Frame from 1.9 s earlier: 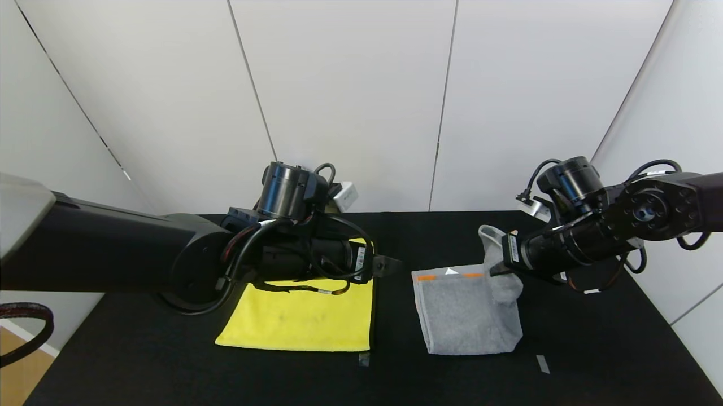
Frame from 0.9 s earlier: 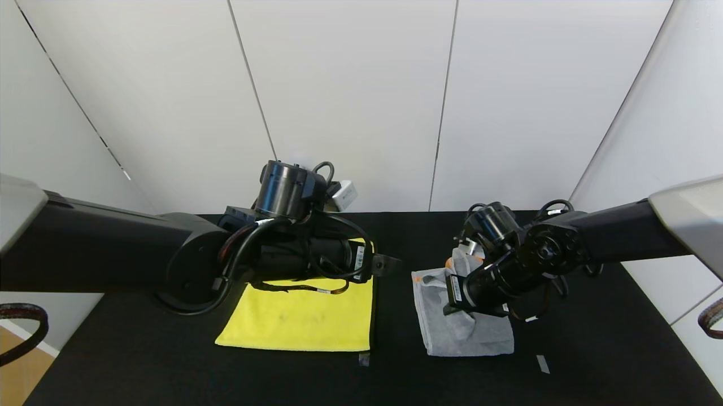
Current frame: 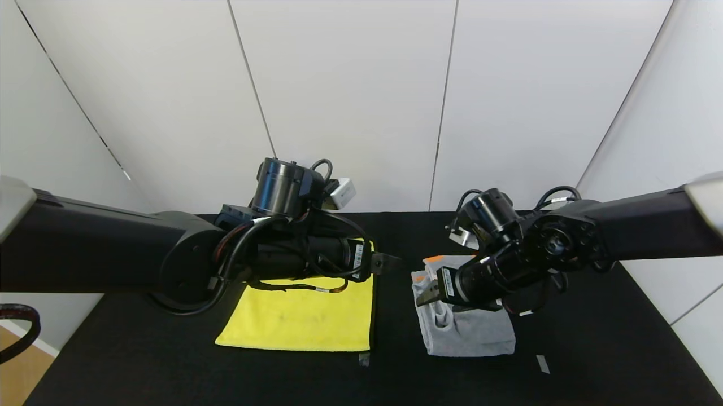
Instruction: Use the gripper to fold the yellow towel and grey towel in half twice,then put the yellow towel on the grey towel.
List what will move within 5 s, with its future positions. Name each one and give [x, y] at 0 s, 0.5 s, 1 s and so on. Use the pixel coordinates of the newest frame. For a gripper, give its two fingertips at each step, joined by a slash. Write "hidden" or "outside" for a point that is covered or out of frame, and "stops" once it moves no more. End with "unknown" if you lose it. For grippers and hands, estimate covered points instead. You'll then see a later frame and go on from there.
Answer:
robot's left gripper: [349, 252]/[397, 262] [348, 250]/[395, 259] [314, 235]/[359, 238] [254, 250]/[298, 252] [213, 302]/[253, 297] [190, 328]/[230, 322] [199, 342]/[237, 337] [209, 348]/[245, 345] [209, 347]/[245, 343] [209, 341]/[245, 337] [217, 341]/[252, 338]
robot's right gripper: [422, 305]/[456, 311] [430, 281]/[471, 293] [418, 266]/[459, 281] [362, 286]/[406, 294] [343, 308]/[388, 312] [337, 318]/[381, 321] stops

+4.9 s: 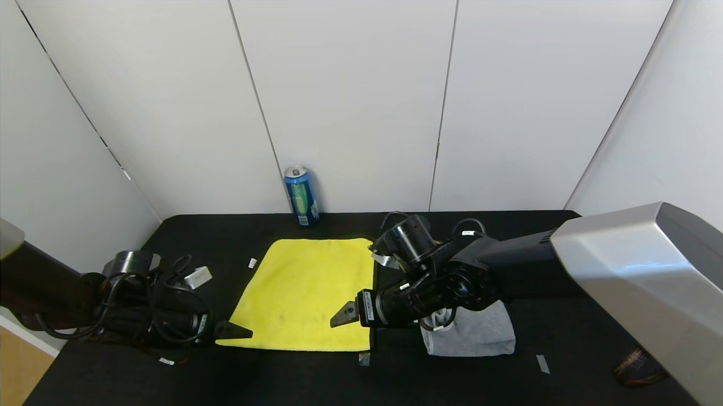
robot's left gripper: [215, 340]/[250, 337] [218, 340]/[253, 337] [218, 338]/[252, 335] [218, 334]/[252, 331] [223, 334]/[258, 331] [224, 334]/[258, 331] [234, 333]/[247, 332] stops
robot's right gripper: [336, 324]/[379, 326] [335, 324]/[379, 326] [335, 325]/[379, 327] [335, 326]/[379, 328] [336, 325]/[379, 328] [336, 326]/[380, 329] [336, 326]/[380, 329] [336, 328]/[380, 330] [328, 337]/[373, 337] [331, 346]/[377, 343] [334, 346]/[379, 344]

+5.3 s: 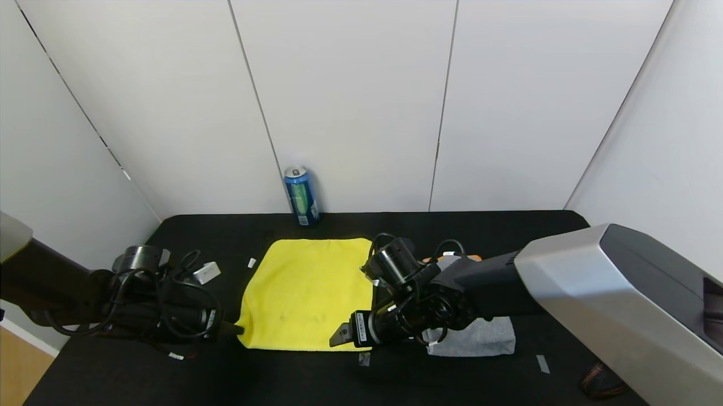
robot's left gripper: [239, 334]/[241, 334] [239, 334]/[241, 334] [239, 334]/[241, 333] [238, 333]/[240, 333] [238, 333]/[240, 333] [238, 333]/[240, 333] [235, 334]/[237, 334] [227, 332]/[229, 332] [217, 329]/[219, 329] [210, 325]/[212, 325] [212, 318]/[214, 319]
robot's right gripper: [335, 343]/[380, 341] [338, 341]/[382, 340] [333, 340]/[378, 339] [330, 341]/[374, 339] [341, 340]/[365, 340] [352, 342]/[356, 342] [355, 343]/[358, 343] [357, 338]/[360, 338] [355, 333]/[359, 333] [357, 324]/[361, 324] [351, 329]/[355, 329]

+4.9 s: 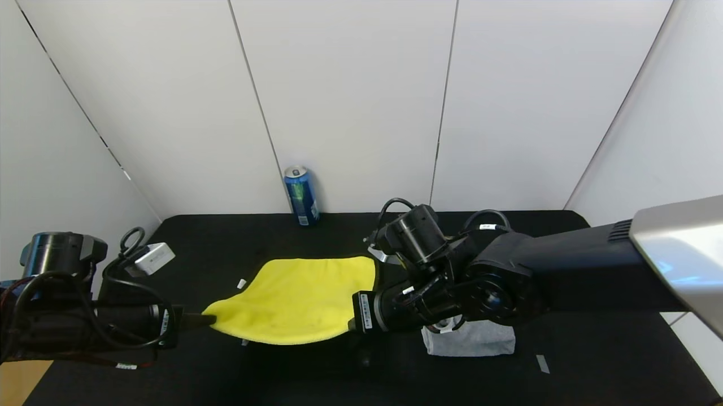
yellow towel: [297, 301] [303, 295] [305, 293] [306, 291] stops
robot's left gripper: [211, 321]/[213, 321] [224, 309]/[225, 309] [233, 295]/[235, 295] [245, 280]/[246, 280] [251, 270]/[253, 270] [251, 273]/[256, 273] [241, 269]/[263, 269] [231, 264]/[260, 263] [231, 271]/[261, 268] [237, 282]/[267, 279] [243, 286]/[273, 284]
robot's right gripper: [353, 327]/[356, 327] [354, 315]/[357, 315] [354, 288]/[357, 289] [350, 285]/[353, 285] [355, 278]/[358, 278] [356, 278]/[362, 279] [345, 275]/[371, 280] [348, 266]/[382, 273] [351, 270]/[388, 278] [351, 275]/[390, 285] [352, 274]/[392, 285]

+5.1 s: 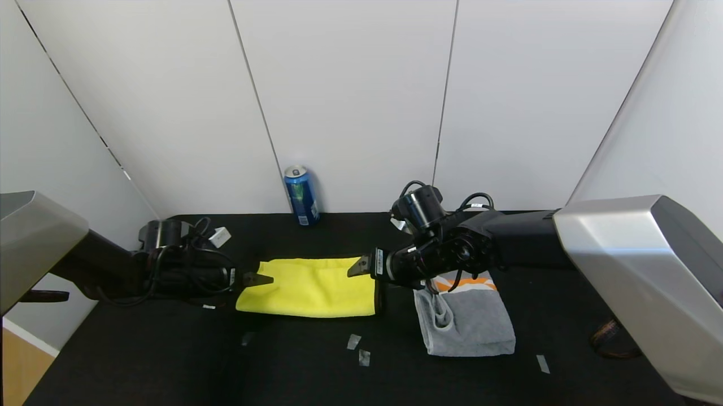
yellow towel: [310, 288] [310, 288] [310, 288] [310, 288] [310, 288] [312, 288] [308, 286] [282, 278] [259, 273] [272, 274] [285, 275]
robot's left gripper: [243, 287]/[273, 284] [243, 286]/[273, 283] [244, 285]/[275, 283] [245, 288]/[276, 286] [250, 289]/[274, 288] [261, 289]/[263, 289] [257, 286]/[259, 286] [225, 268]/[227, 268] [205, 259]/[207, 258] [241, 257]/[243, 257] [277, 261]/[279, 262]

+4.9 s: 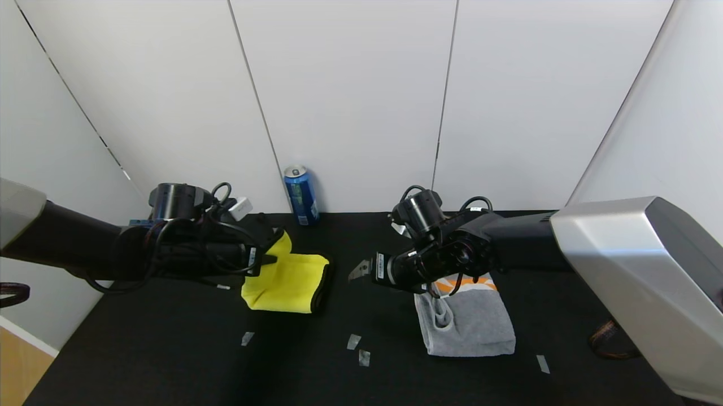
robot's left gripper: [272, 261]/[275, 261] [298, 267]/[301, 268] [302, 274]/[305, 275] [291, 274]/[314, 282] [280, 253]/[313, 262] [244, 239]/[281, 243] [244, 250]/[276, 250] [248, 264]/[278, 261] [252, 274]/[282, 270] [254, 282]/[283, 279] [259, 289]/[288, 285]
robot's right gripper: [353, 279]/[393, 289] [355, 278]/[394, 289] [354, 278]/[394, 289] [354, 278]/[394, 289] [354, 279]/[394, 290] [353, 281]/[393, 291] [336, 275]/[377, 287] [302, 254]/[337, 269] [302, 276]/[337, 288] [298, 284]/[333, 295] [298, 287]/[333, 298]

